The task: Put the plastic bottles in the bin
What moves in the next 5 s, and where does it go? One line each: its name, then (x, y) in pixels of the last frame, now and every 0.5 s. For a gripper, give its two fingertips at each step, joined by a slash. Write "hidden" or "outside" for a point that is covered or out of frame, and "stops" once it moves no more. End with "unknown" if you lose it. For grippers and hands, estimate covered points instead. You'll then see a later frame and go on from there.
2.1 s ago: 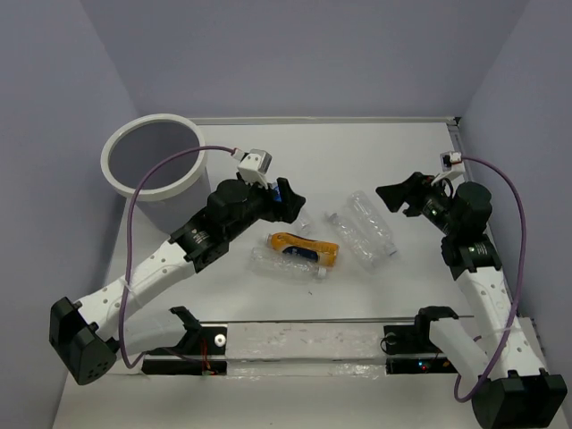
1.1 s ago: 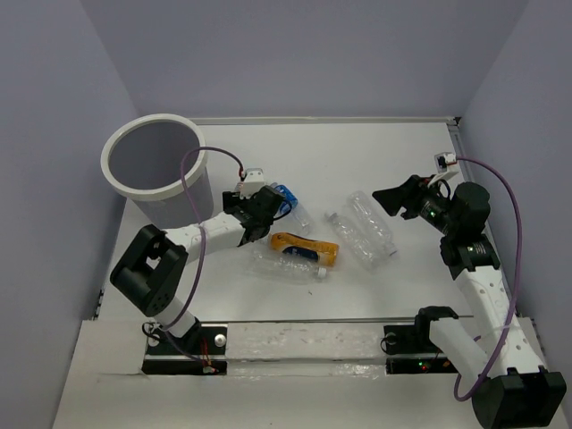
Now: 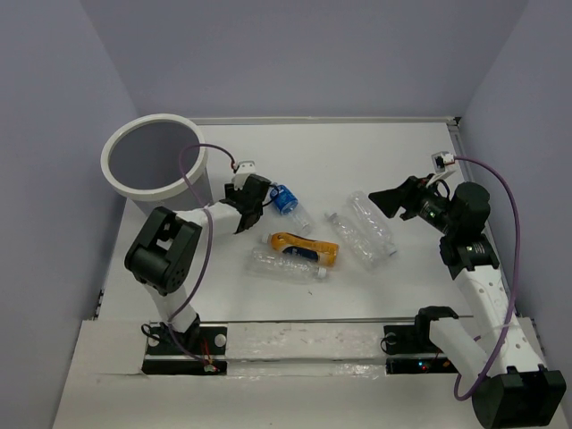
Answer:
red-labelled bottle: hidden (195, 119) (158, 114) hidden hidden hidden hidden hidden hidden hidden hidden
blue-labelled bottle: (290, 207) (290, 207) (290, 207) (290, 207) (290, 207) (290, 207) (277, 175) (249, 115) (199, 118) (179, 129) hidden
robot's left gripper: (235, 206)/(251, 205) (229, 157)/(248, 153) (157, 138)/(176, 128) (141, 146)/(170, 127) (178, 160)/(208, 156) (227, 204)/(248, 217) (211, 192)/(237, 203) (187, 177)/(214, 192) (189, 186)/(215, 202) (190, 188)/(216, 203) (211, 190)/(235, 198)
robot's right gripper: (369, 194)/(383, 191) (367, 194)/(380, 191) (364, 196)/(377, 193) (340, 209)/(354, 204) (303, 198)/(322, 191) (269, 196)/(287, 186) (273, 188)/(285, 182) (232, 99)/(245, 94) (181, 82)/(191, 79) (165, 108)/(188, 101) (232, 121)/(247, 113)

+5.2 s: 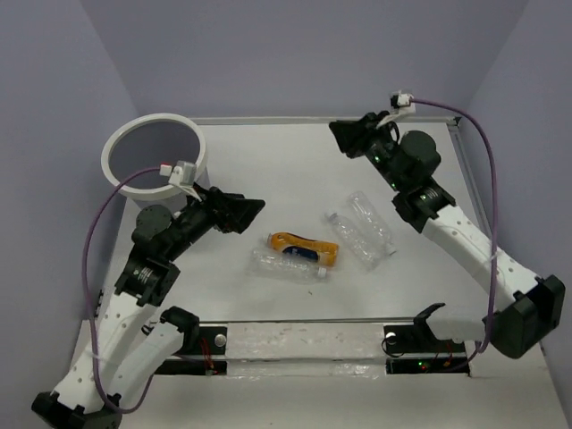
clear plastic bottle: (353, 240) (353, 240) (353, 240) (354, 240) (352, 241) (351, 239) (349, 235) (320, 172) (224, 132) (150, 151) (157, 174)
clear plastic bottle: (373, 223) (373, 223) (374, 223) (381, 223) (381, 223) (380, 223) (383, 222) (392, 209) (395, 201) (394, 196) (334, 182)
robot's left gripper: (244, 195)/(264, 200) (311, 213)/(338, 215) (322, 209)/(350, 211) (319, 218)/(347, 220) (327, 223)/(354, 226) (336, 221)/(356, 222) (336, 218)/(355, 218) (334, 155)/(355, 155) (150, 92)/(171, 75) (91, 143)/(109, 123) (109, 139)/(139, 116)
robot's right gripper: (326, 124)/(330, 123) (364, 193)/(388, 195) (357, 209)/(380, 208) (367, 210)/(387, 210) (378, 200)/(395, 201) (376, 205)/(400, 208) (373, 209)/(392, 213) (388, 186)/(407, 191) (386, 187)/(404, 191) (385, 184)/(402, 189) (331, 174)/(345, 172)

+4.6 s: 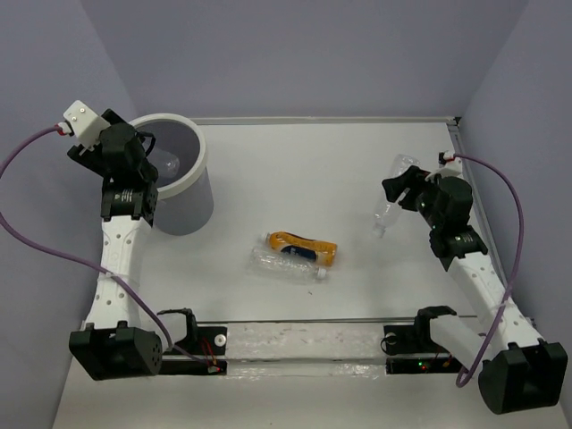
clear plastic bottle: (150, 160) (158, 177) stops
clear plastic bottle: (394, 194) (320, 179) (227, 128) (179, 132) (178, 167) (179, 175) stops
clear plastic bottle: (287, 265) (287, 265) (287, 265) (287, 265) (287, 265) (287, 265) (287, 265) (288, 265) (287, 270) (283, 274) (273, 252)
robot's left gripper: (94, 150)/(115, 128) (118, 140)/(149, 121) (151, 179)/(180, 190) (175, 191)/(201, 205) (188, 187)/(213, 200) (243, 212)/(261, 213) (242, 257)/(263, 249) (254, 288)/(276, 276) (255, 269)/(275, 254) (256, 264)/(274, 251) (248, 242)/(262, 233)
robot's right gripper: (383, 180)/(400, 184) (311, 166)/(326, 163) (198, 108)/(217, 99) (163, 123)/(182, 112) (184, 137)/(201, 123) (293, 219)/(306, 209) (284, 244)/(297, 228) (286, 249)/(295, 237) (284, 251)/(295, 243) (283, 257)/(294, 251) (295, 239)/(308, 234)

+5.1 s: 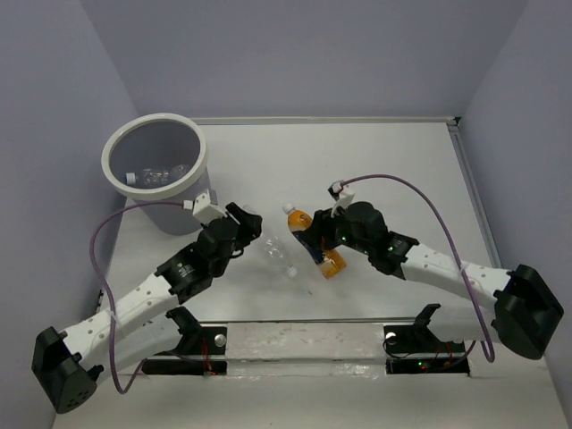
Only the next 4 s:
clear plastic bottle: (269, 242) (174, 138) (154, 146) (161, 155) (167, 147) (162, 144) (145, 148) stops
orange drink bottle: (316, 242) (324, 240) (325, 242) (297, 210) (228, 141) (178, 113) (161, 138) (145, 156) (145, 156)
robot's left gripper: (243, 224)/(258, 216) (139, 126)/(159, 110) (103, 131)/(124, 113) (130, 148)/(158, 133) (141, 173)/(171, 168) (146, 171)/(176, 168) (138, 167)/(168, 160) (116, 171)/(150, 161) (159, 195)/(189, 192)
robot's right gripper: (300, 234)/(312, 229) (308, 232)/(320, 226) (309, 235)/(320, 229) (287, 212)/(298, 206) (217, 120)/(228, 112) (167, 111)/(178, 100) (151, 137)/(168, 118) (198, 148)/(202, 144) (328, 190)/(348, 171)

